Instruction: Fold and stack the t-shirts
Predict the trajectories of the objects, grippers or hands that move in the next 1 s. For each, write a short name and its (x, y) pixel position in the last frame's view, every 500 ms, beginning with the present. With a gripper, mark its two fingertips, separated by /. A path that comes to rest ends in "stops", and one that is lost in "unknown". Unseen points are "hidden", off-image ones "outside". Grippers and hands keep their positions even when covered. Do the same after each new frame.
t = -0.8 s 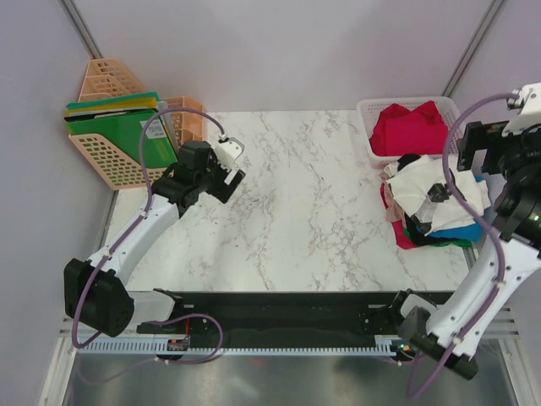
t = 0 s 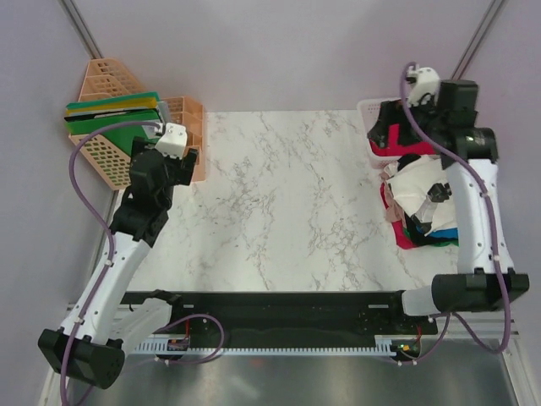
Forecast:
robot's left gripper: (146, 151)/(181, 158) (174, 160)/(205, 171) (156, 148)/(188, 142)
robot's right gripper: (369, 134)/(398, 127) (343, 153)/(370, 144) (351, 155)/(379, 144)

